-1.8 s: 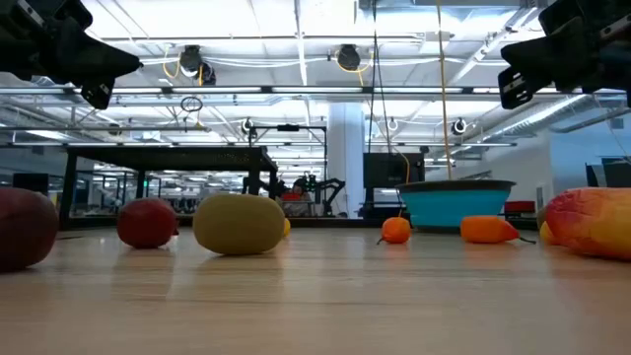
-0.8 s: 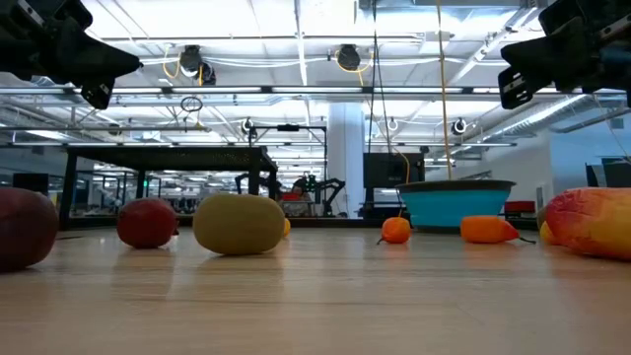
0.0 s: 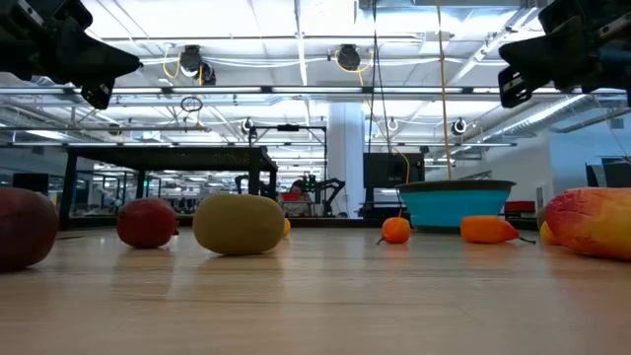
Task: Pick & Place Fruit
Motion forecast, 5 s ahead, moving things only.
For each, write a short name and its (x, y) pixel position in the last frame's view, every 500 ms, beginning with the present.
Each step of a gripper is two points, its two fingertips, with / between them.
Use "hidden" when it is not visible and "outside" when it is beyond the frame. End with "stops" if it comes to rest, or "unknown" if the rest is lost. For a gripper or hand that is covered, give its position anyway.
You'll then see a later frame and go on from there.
robot's left gripper: (139, 64)/(137, 61) (139, 64)/(137, 62) (140, 60)/(138, 58) (148, 68)/(147, 66) (148, 68)/(147, 66) (148, 68)/(147, 66) (148, 68)/(147, 66) (149, 57)/(148, 55) (149, 45)/(148, 42) (148, 35)/(147, 32) (147, 22)/(146, 19)
robot's right gripper: (497, 52)/(497, 52) (468, 71)/(468, 71) (466, 67)/(466, 67) (459, 47)/(459, 47) (419, 70)/(419, 70) (451, 110)/(451, 110) (479, 137)/(486, 138) (477, 152)/(499, 154) (492, 187)/(519, 188) (486, 204)/(507, 207) (490, 204)/(491, 204)

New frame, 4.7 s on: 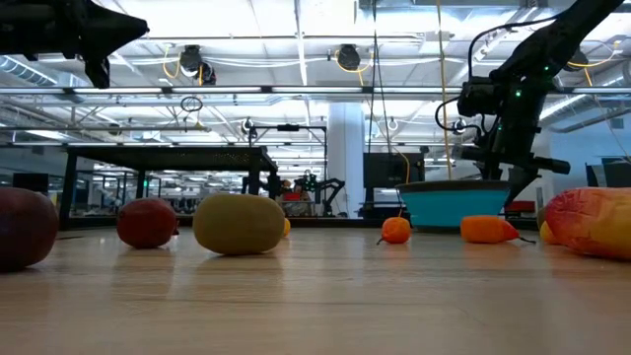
blue colander with grey rim: (455, 205) (445, 199) (420, 156) (397, 93) (381, 52) (365, 41) (370, 40) (348, 36) (345, 41) (344, 45) (339, 49)
robot's left gripper: (147, 26)/(146, 23) (150, 29)/(149, 26) (163, 20)/(160, 6) (208, 9)/outside (255, 8)/(265, 2) (295, 19)/(307, 17) (303, 28)/(316, 27) (303, 34)/(317, 31) (309, 41)/(310, 41) (309, 43)/(309, 43) (305, 49)/(305, 49)
robot's right gripper: (488, 205)/(500, 207) (486, 201)/(487, 201) (448, 147)/(448, 147) (427, 81)/(427, 81) (411, 38)/(411, 38) (395, 20)/(395, 20) (401, 21)/(402, 21) (382, 21)/(382, 21) (380, 23)/(381, 23) (375, 25)/(381, 26) (375, 24)/(389, 27)

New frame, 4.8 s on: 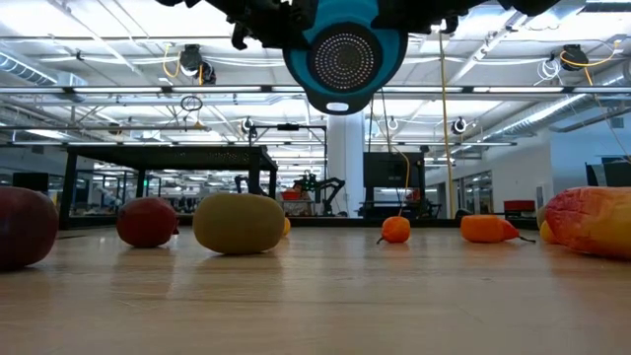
blue colander with grey rim: (345, 47) (329, 51) (313, 55) (288, 68) (261, 84) (234, 85) (206, 82) (187, 82) (197, 91) (199, 104) (208, 110)
robot's left gripper: (308, 45)/(308, 45) (291, 61)/(291, 61) (282, 62)/(282, 62) (259, 79)/(259, 79) (231, 87)/(231, 87) (191, 97)/(191, 97) (160, 97)/(160, 97) (156, 92)/(156, 92) (162, 95)/(162, 95) (166, 106)/(166, 106) (162, 111)/(162, 111)
robot's right gripper: (375, 26)/(388, 28) (380, 25)/(395, 28) (394, 25)/(409, 24) (407, 35)/(423, 30) (408, 42)/(424, 36) (409, 46)/(424, 39) stops

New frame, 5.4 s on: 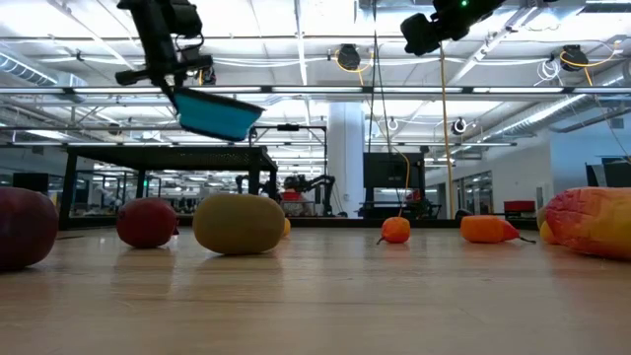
blue colander with grey rim: (217, 112) (233, 106) (231, 96) (200, 92) (171, 98) (163, 104) (162, 114) (159, 117) (156, 119) (153, 120) (148, 121)
robot's left gripper: (183, 113)/(183, 113) (204, 104)/(204, 104) (201, 105)/(201, 105) (165, 99)/(165, 99) (134, 99)/(134, 99) (123, 105)/(123, 105) (127, 114)/(127, 114) (127, 121)/(127, 121) (125, 124)/(125, 124) (122, 125)/(125, 124) (118, 127)/(131, 122)

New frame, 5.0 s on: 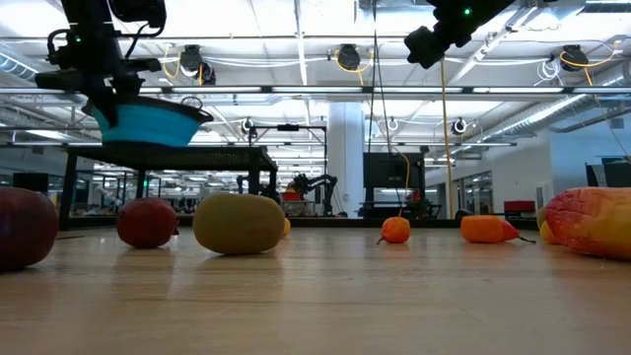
robot's left gripper: (118, 127)/(131, 122) (112, 130)/(140, 122) (116, 122)/(147, 109) (126, 109)/(156, 92) (129, 107)/(162, 90) (152, 84)/(184, 59) (187, 84)/(216, 52) (197, 119)/(228, 97) (210, 123)/(238, 108) (249, 77)/(263, 55) (262, 67)/(267, 40)
robot's right gripper: (411, 60)/(424, 50) (411, 60)/(424, 50) (411, 60)/(424, 50) (411, 60)/(424, 50) (411, 60)/(424, 50) (412, 61)/(423, 49) (412, 61)/(423, 49) (410, 57)/(421, 46) (402, 44)/(412, 36) (392, 48)/(399, 51) (404, 49)/(409, 56)

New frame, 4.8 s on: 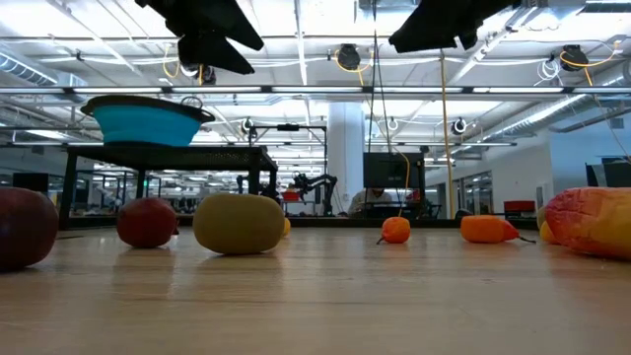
robot's left gripper: (255, 72)/(262, 47) (265, 64)/(272, 35) (263, 67)/(267, 43) (265, 60)/(266, 52) (267, 50)/(267, 49) (244, 50)/(244, 50) (199, 61)/(199, 61) (171, 71)/(171, 71) (146, 64)/(145, 64) (136, 67)/(136, 66) (136, 67)/(135, 67)
robot's right gripper: (392, 43)/(398, 49) (429, 58)/(433, 68) (463, 75)/(466, 89) (479, 69)/(480, 87) (463, 37)/(463, 44) (476, 39)/(476, 39) (556, 67)/(556, 67) (581, 71)/(582, 71) (574, 102)/(599, 105) (570, 156)/(614, 156) (568, 166)/(613, 168)

